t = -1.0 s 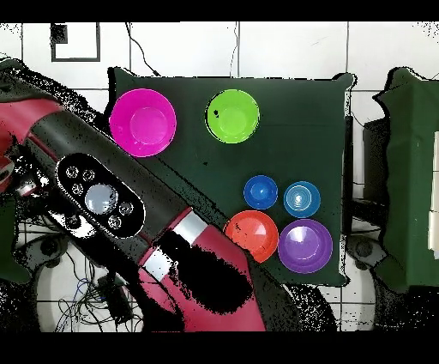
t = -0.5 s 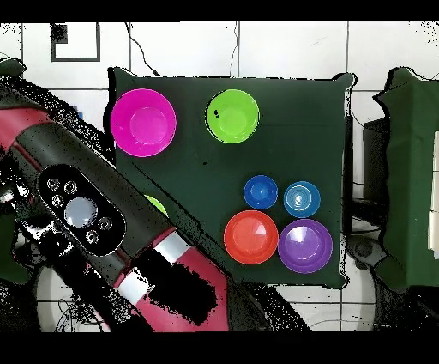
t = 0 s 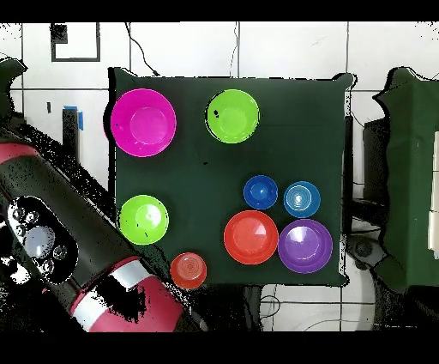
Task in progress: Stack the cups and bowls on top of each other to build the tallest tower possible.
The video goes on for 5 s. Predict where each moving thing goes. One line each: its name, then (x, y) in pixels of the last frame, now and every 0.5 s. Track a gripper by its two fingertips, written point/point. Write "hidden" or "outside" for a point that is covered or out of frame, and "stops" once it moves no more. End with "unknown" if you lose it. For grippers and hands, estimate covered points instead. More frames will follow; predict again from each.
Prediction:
gripper: (11, 168)/(23, 183) (22, 190)/(33, 204) (44, 203)/(54, 215) (64, 218)/(74, 229) (83, 235)/(93, 244) (112, 242)/(121, 250) (140, 248)/(148, 257) (150, 248)/(157, 259) (139, 246)/(144, 258) (128, 235)/(134, 248) (141, 219)/(146, 233)

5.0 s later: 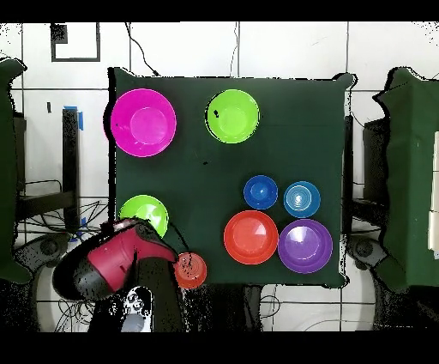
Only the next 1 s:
gripper: (140, 220)/(145, 233) (165, 222)/(173, 235) (189, 232)/(198, 244)

